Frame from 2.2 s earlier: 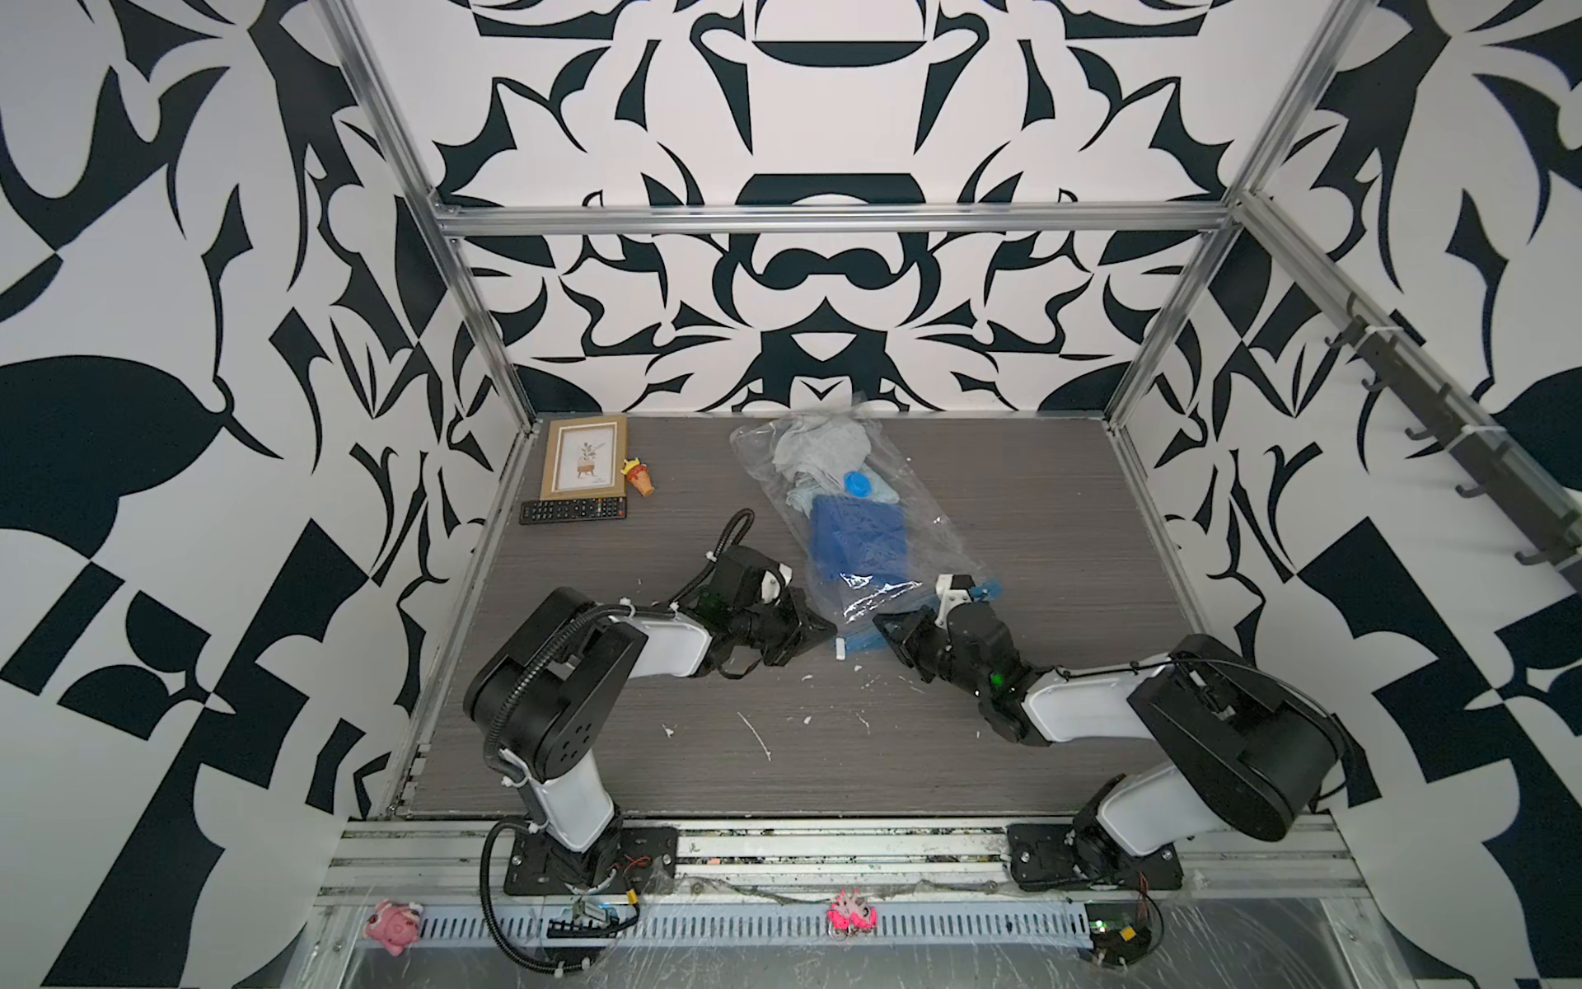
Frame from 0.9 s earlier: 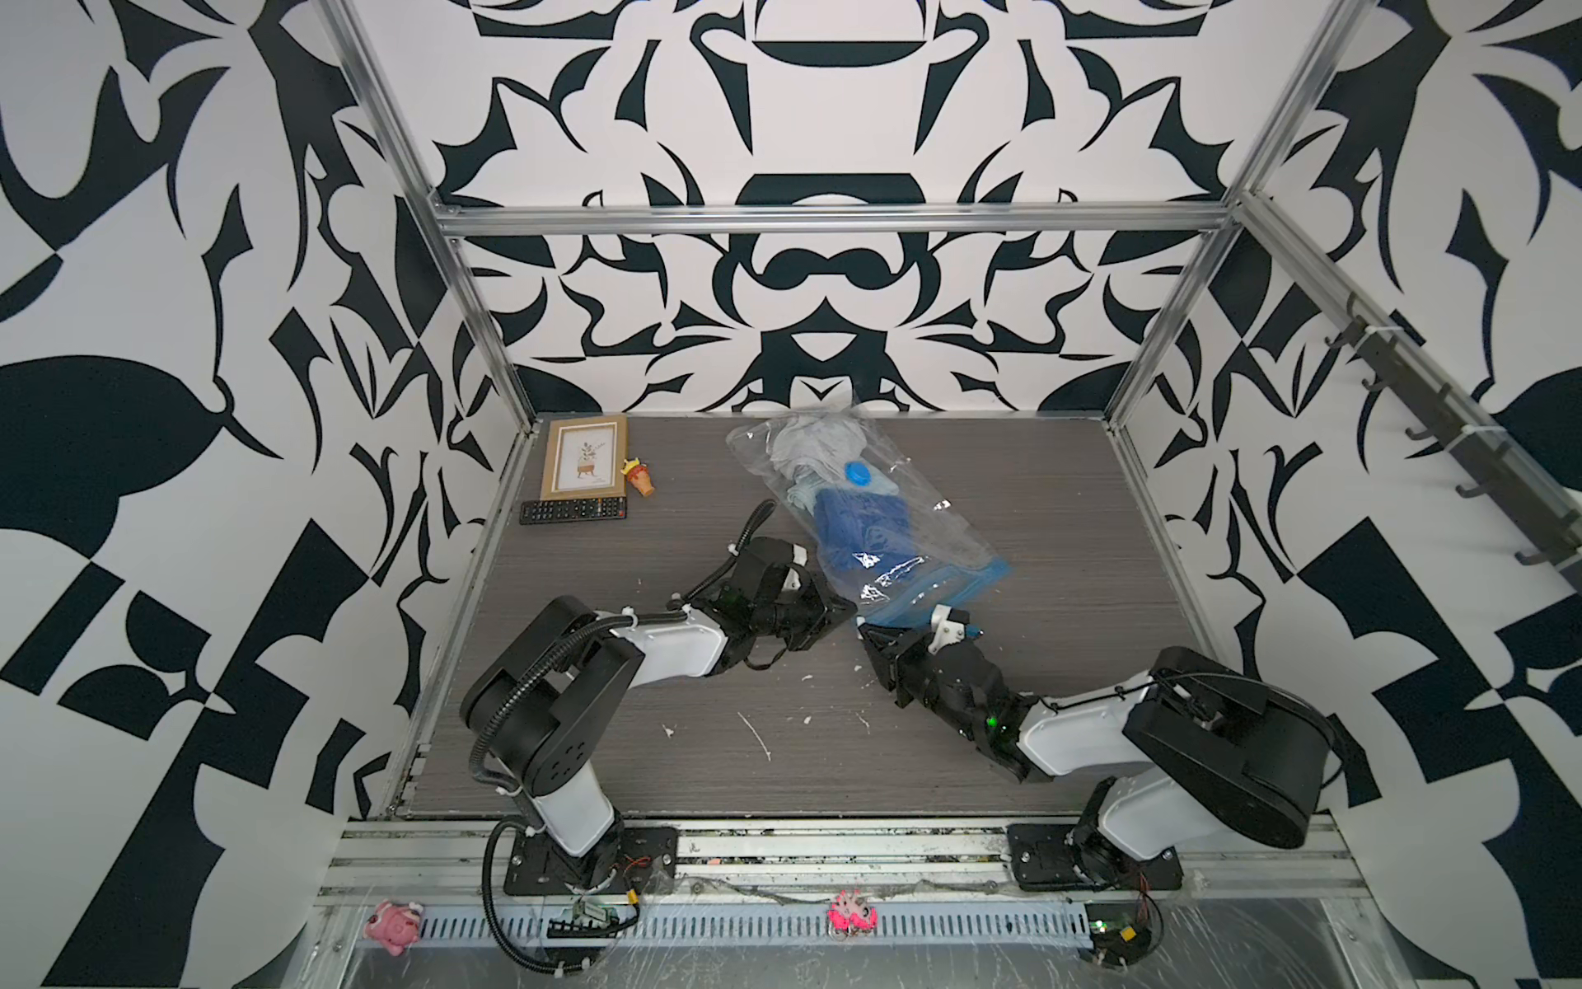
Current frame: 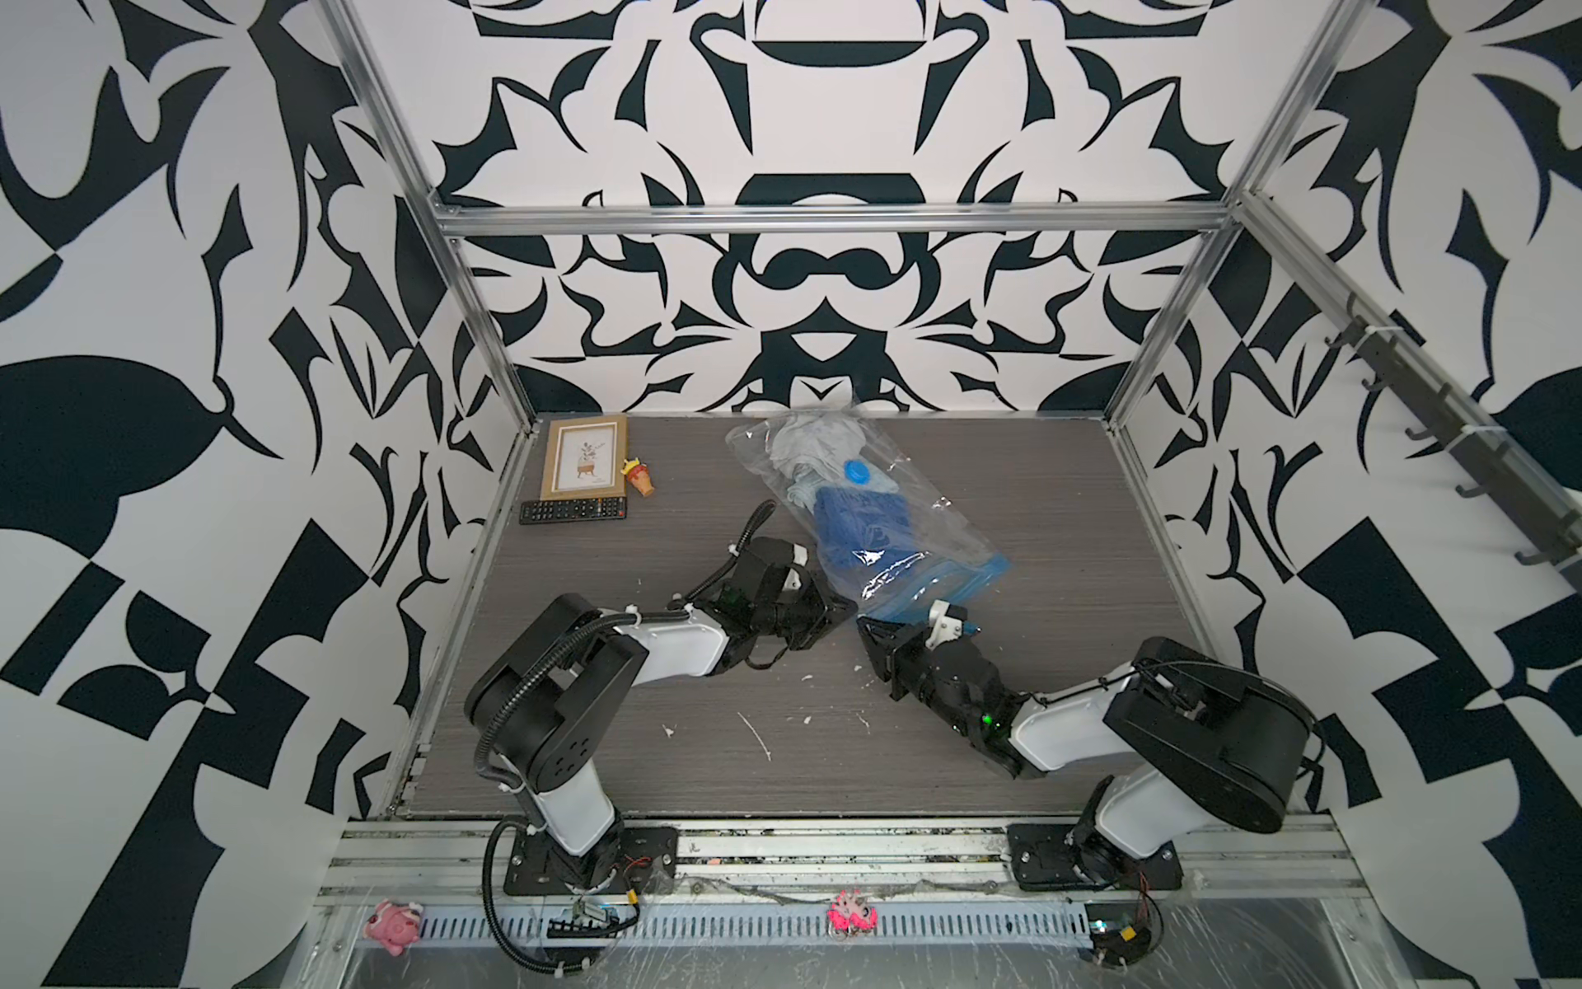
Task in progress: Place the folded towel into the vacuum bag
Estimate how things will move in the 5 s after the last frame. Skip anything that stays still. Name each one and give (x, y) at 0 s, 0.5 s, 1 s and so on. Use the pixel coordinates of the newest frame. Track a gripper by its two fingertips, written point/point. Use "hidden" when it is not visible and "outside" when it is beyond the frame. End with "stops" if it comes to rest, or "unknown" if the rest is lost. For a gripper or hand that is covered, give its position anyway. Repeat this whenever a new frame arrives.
left gripper: (858, 603)/(858, 608) (854, 603)/(854, 608) (849, 604)/(849, 609) (845, 606)/(845, 611) (844, 609)/(844, 614) (843, 612)/(843, 617) (841, 613)/(841, 618) (836, 615)/(836, 620) (831, 620)/(831, 625) stops

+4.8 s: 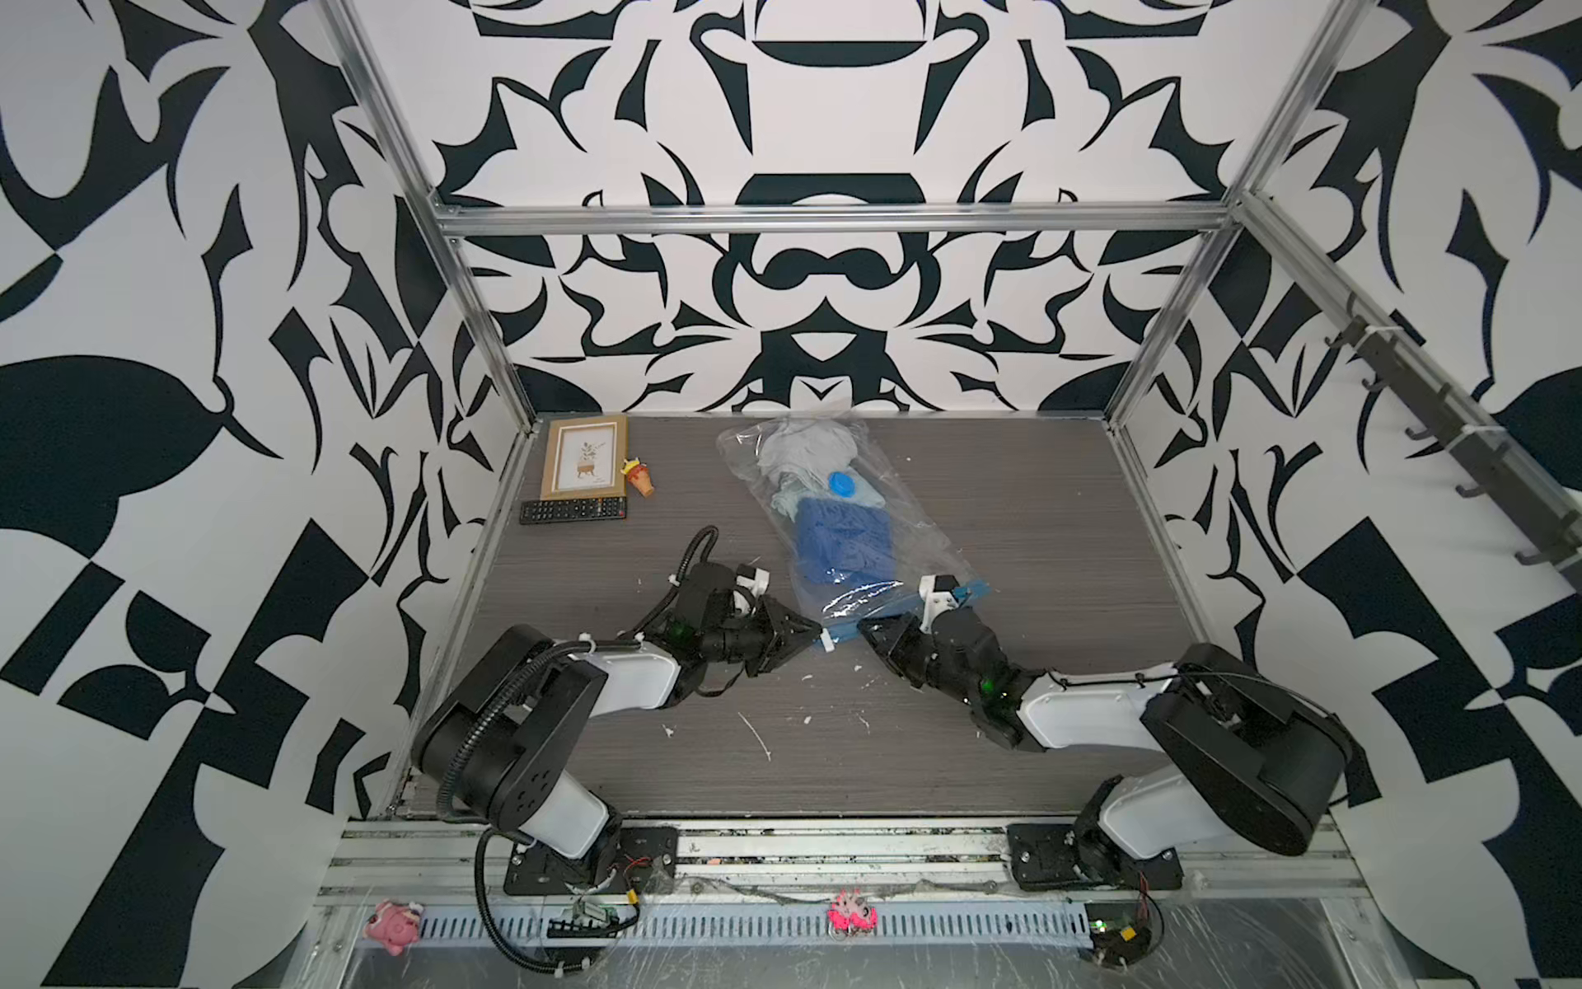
left gripper: (823, 626)/(823, 630) (821, 623)/(821, 628) (823, 623)/(823, 628) (840, 608)/(840, 613) stops

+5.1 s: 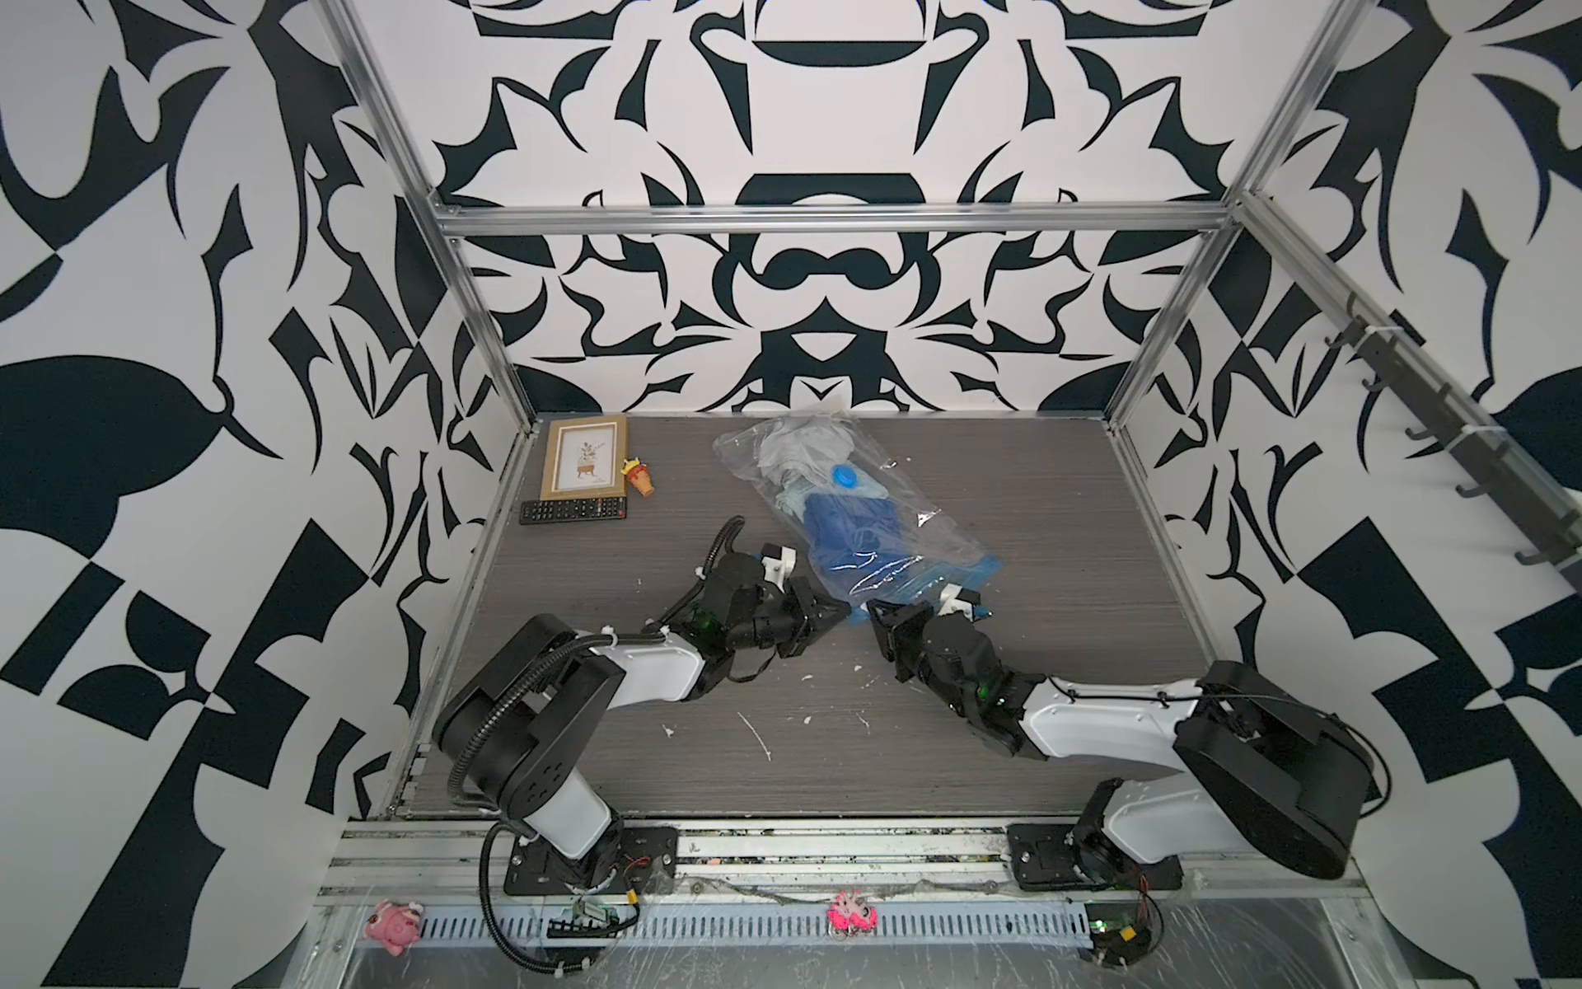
right gripper: (868, 601)/(870, 608) (878, 596)/(881, 605) (878, 596)/(883, 608) (873, 596)/(879, 608) (868, 592)/(874, 604) (871, 592)/(876, 603) (876, 593)/(879, 602) (882, 593)/(885, 600) (893, 591)/(895, 599) (905, 589)/(907, 596) (911, 590)/(914, 598)

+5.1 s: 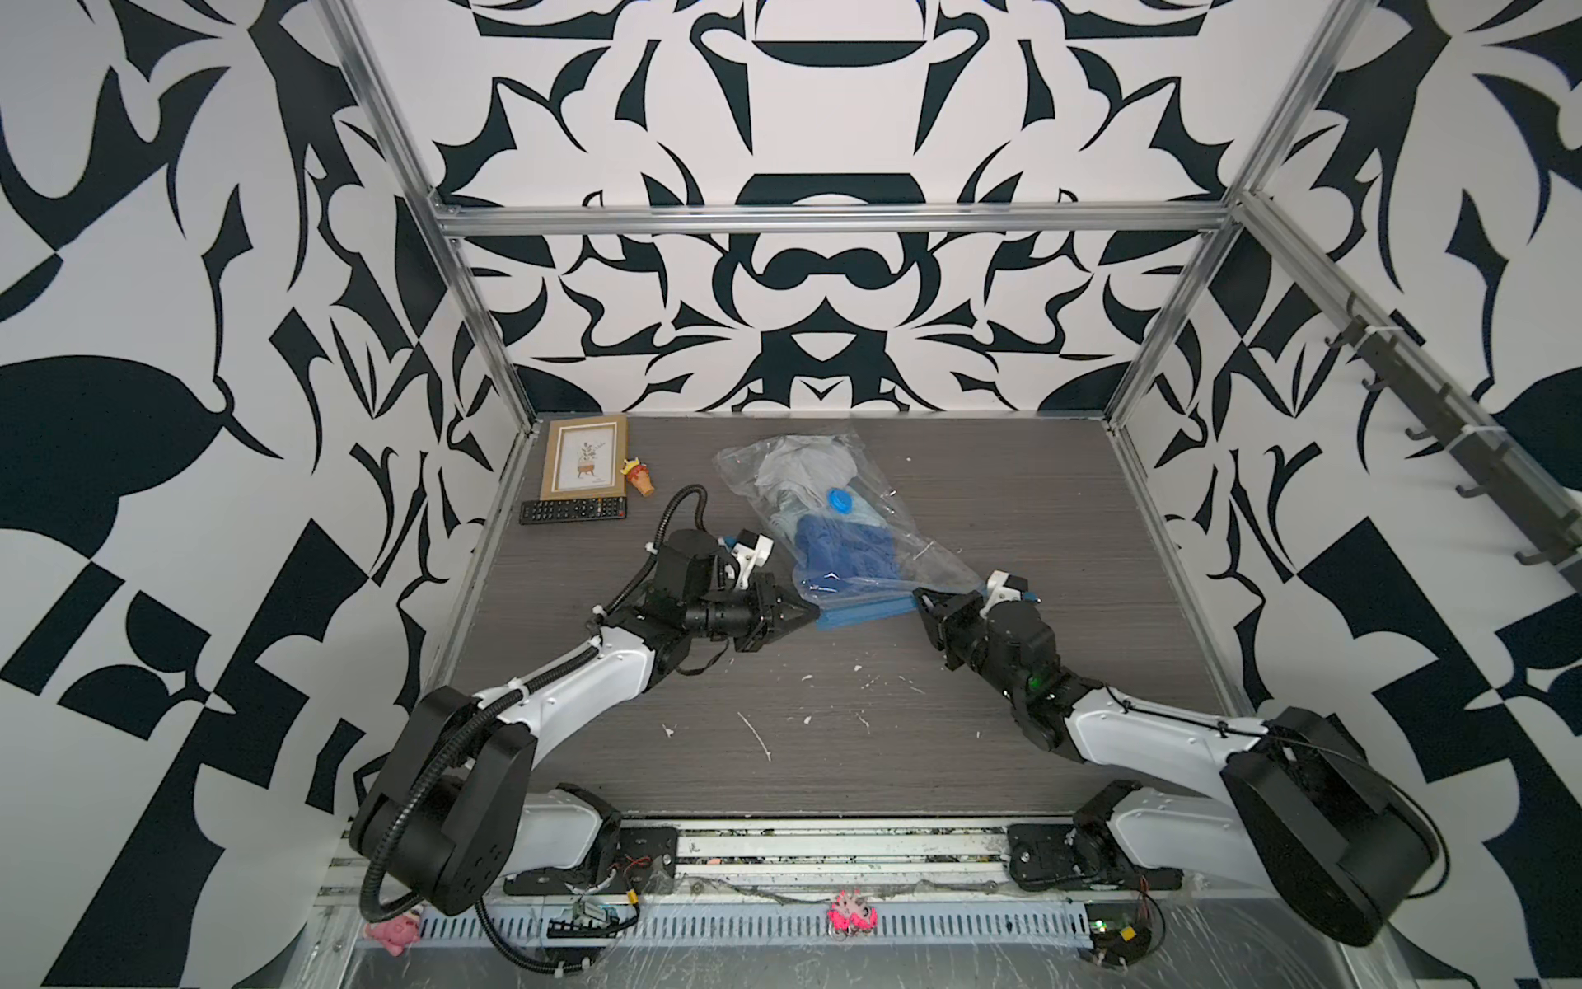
clear vacuum bag with blue zip strip: (853, 534) (897, 559) (879, 547) (860, 536) (846, 529) (851, 536) stops
left gripper: (821, 608)/(821, 613) (776, 603)/(776, 608) (787, 609)/(781, 623) (797, 616)/(785, 638) (806, 618)/(789, 647) (809, 607)/(794, 632) (815, 614)/(807, 629) (821, 621)/(821, 626) (822, 612)/(822, 617) stops
right gripper: (912, 591)/(915, 598) (989, 628)/(991, 638) (952, 621)/(954, 631) (915, 614)/(917, 624) (887, 609)/(890, 621) (896, 612)/(900, 633) (902, 608)/(904, 632) (907, 603)/(907, 630) (914, 593)/(918, 611) (918, 589)/(921, 600) (927, 588)/(929, 597)

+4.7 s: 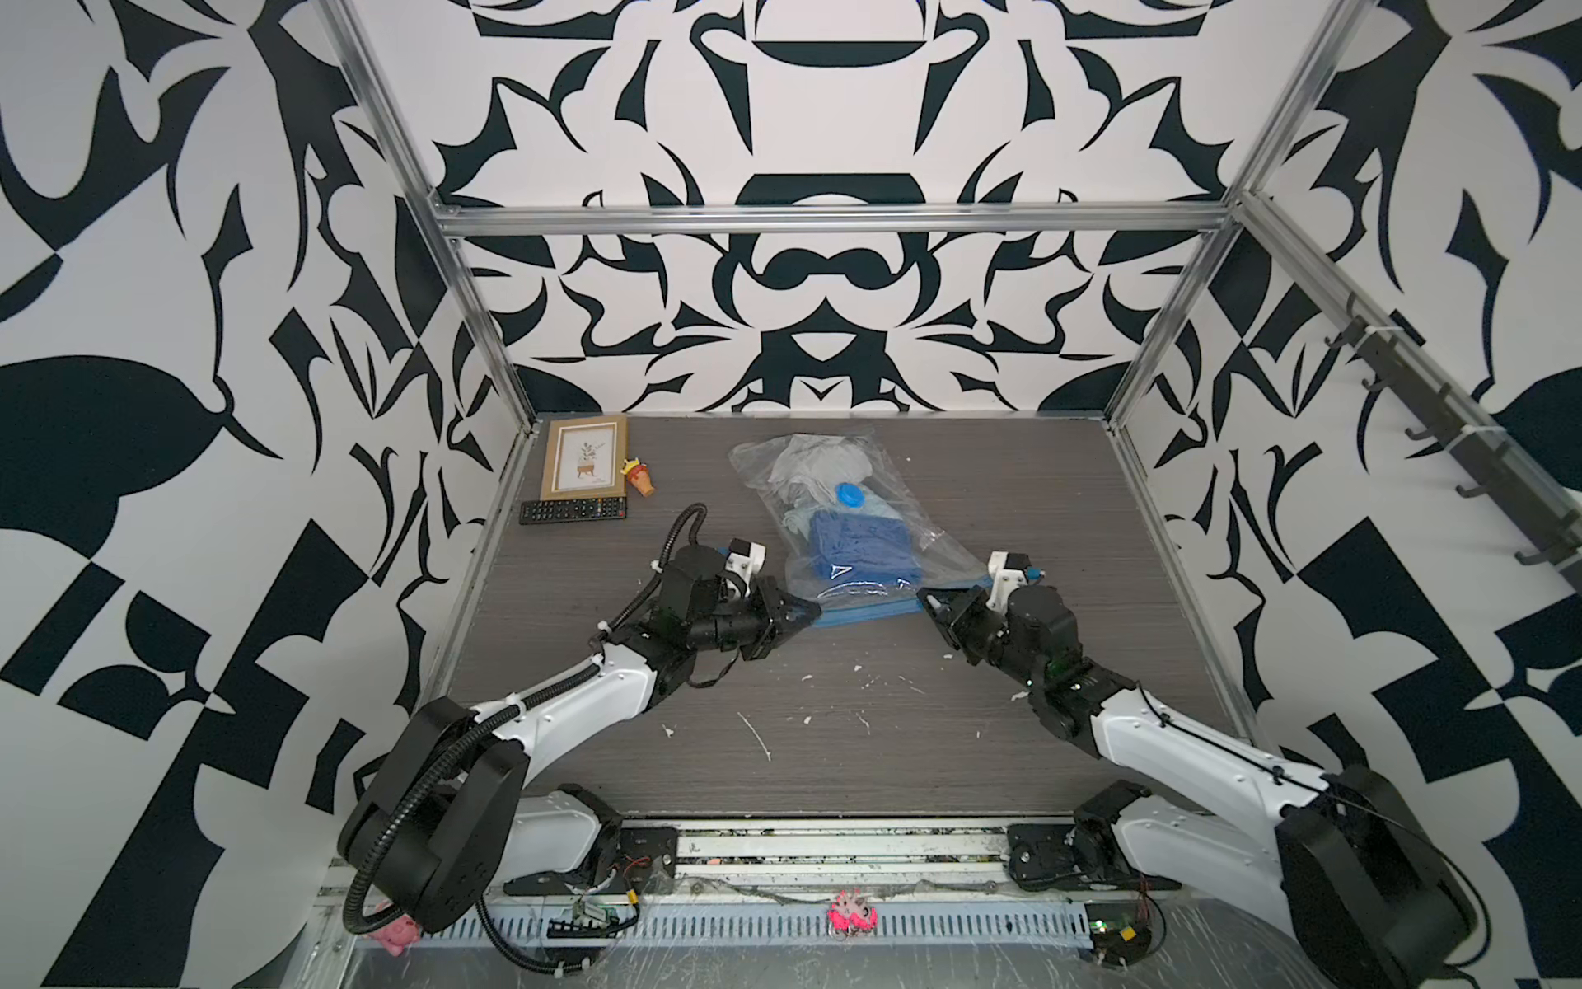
left gripper: (821, 606)/(821, 611) (819, 607)/(819, 612) (818, 608)/(818, 613) (817, 610)/(817, 615) (812, 611)/(812, 616) (811, 613)/(811, 618) (793, 611)/(763, 642) (753, 571)/(730, 594) (778, 540)/(762, 557) (821, 514)/(809, 529) (802, 480)/(795, 505)
right gripper: (920, 588)/(922, 598) (932, 587)/(934, 596) (944, 586)/(947, 593) (957, 588)/(959, 595) (972, 590)/(975, 598) (972, 593)/(975, 600) (993, 589)/(1002, 611) (957, 569)/(975, 591) (944, 561)/(964, 584) (942, 558)/(963, 581) (982, 530)/(994, 558)

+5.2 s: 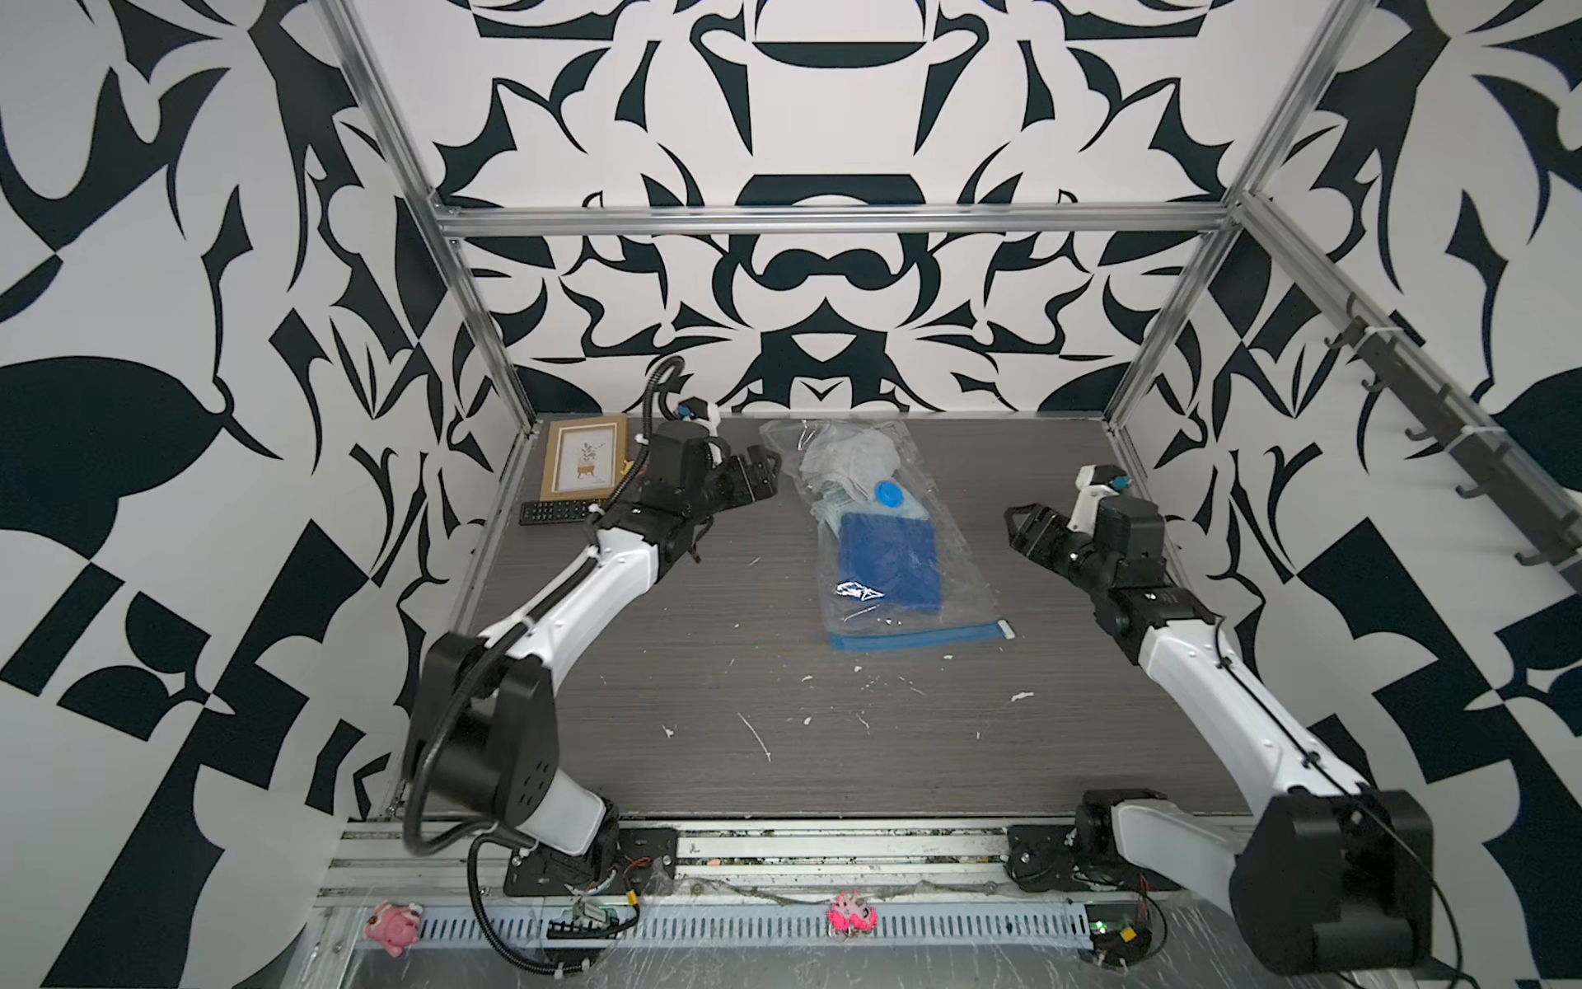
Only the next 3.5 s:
left gripper: (779, 457)/(774, 490) (635, 539)/(648, 574) (664, 558)/(669, 595) (685, 561)/(687, 606) (687, 551)/(687, 598) (672, 559)/(670, 601) stops
right gripper: (1006, 512)/(1011, 544) (1090, 561)/(1073, 591) (1057, 575)/(1043, 607) (1018, 586)/(1009, 621) (1001, 564)/(996, 601) stops

